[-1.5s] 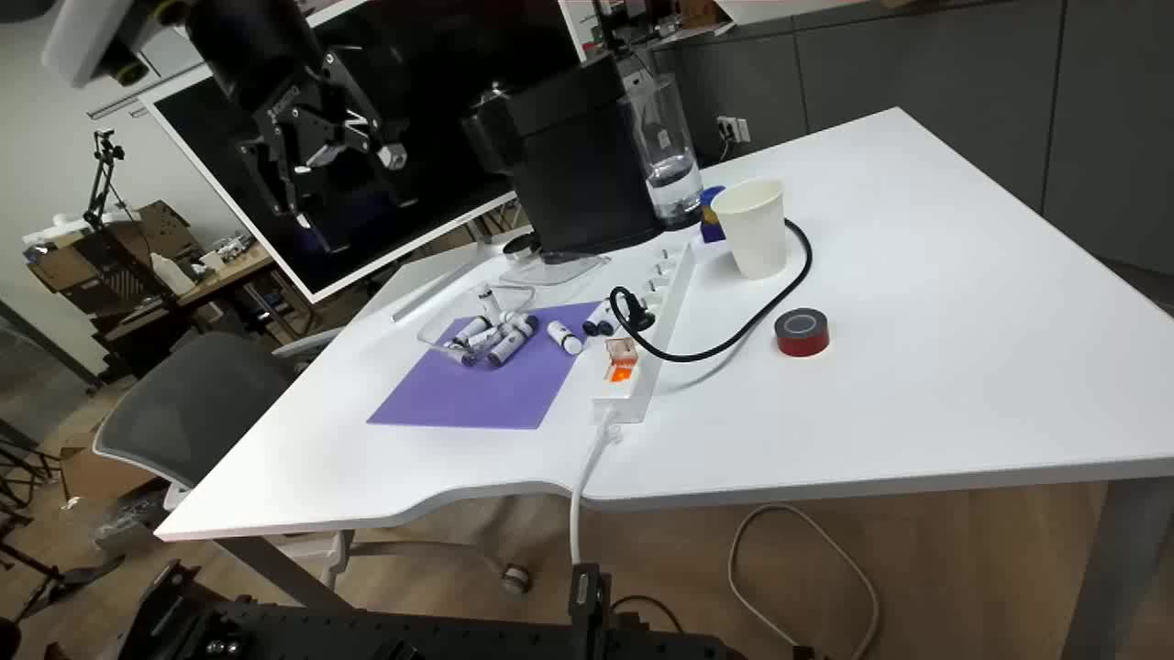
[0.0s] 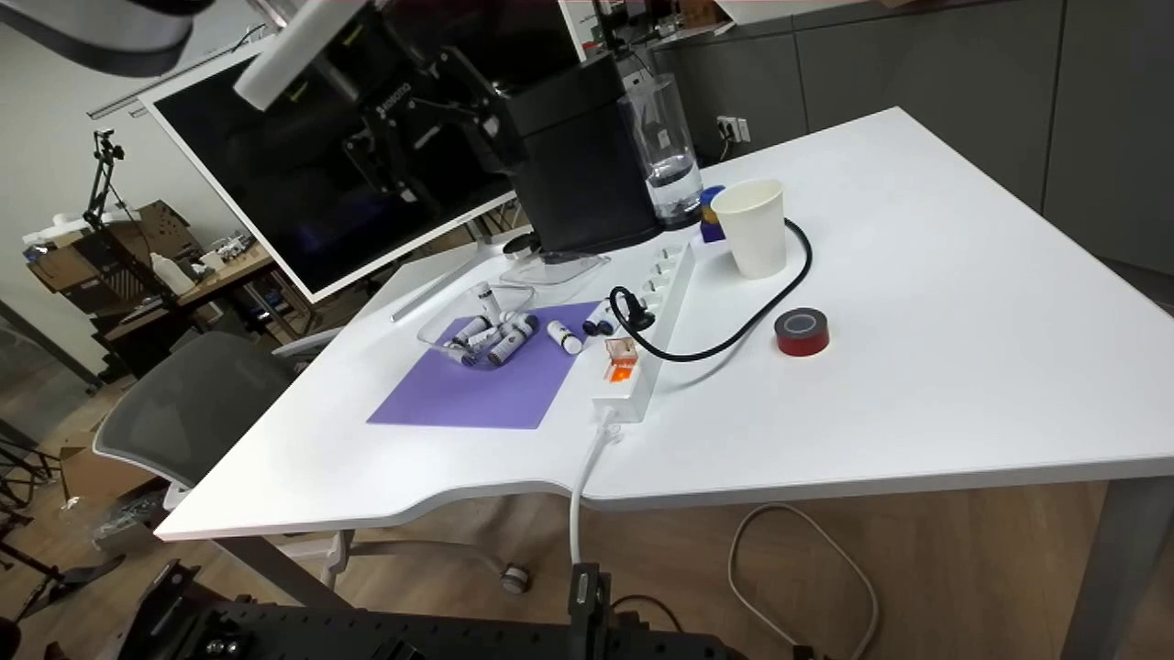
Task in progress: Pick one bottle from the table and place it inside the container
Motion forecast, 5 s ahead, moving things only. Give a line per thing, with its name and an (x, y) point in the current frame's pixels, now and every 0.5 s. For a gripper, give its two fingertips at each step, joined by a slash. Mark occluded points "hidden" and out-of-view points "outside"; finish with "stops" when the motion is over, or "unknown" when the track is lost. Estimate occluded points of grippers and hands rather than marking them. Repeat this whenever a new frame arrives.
gripper: (506, 160)/(444, 210) (543, 188)/(486, 232) (546, 221)/(490, 259) (547, 274)/(490, 307) (552, 271)/(496, 305) (577, 287)/(525, 323) (576, 309)/(529, 347) (567, 326)/(532, 355) (564, 327)/(553, 336) (566, 323)/(556, 332) (579, 324)/(545, 353)

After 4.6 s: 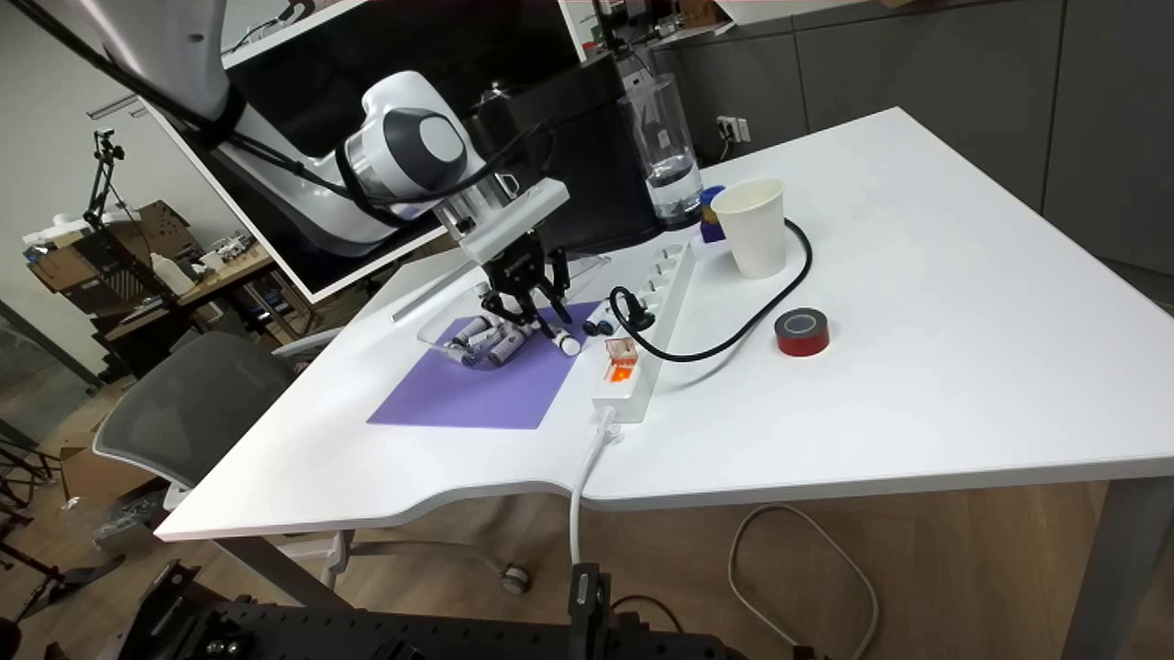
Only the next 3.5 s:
small white bottle with dark cap: (563, 339) (561, 339) (563, 338) (547, 282) (507, 272) (481, 299) (474, 325) (471, 335)
gripper: (568, 323)/(554, 336) (579, 325)/(544, 355) (569, 337)/(556, 348) (558, 281)/(546, 293) (513, 264)/(501, 275) (486, 297)/(473, 307) (485, 311)/(460, 330) (492, 286)/(447, 321)

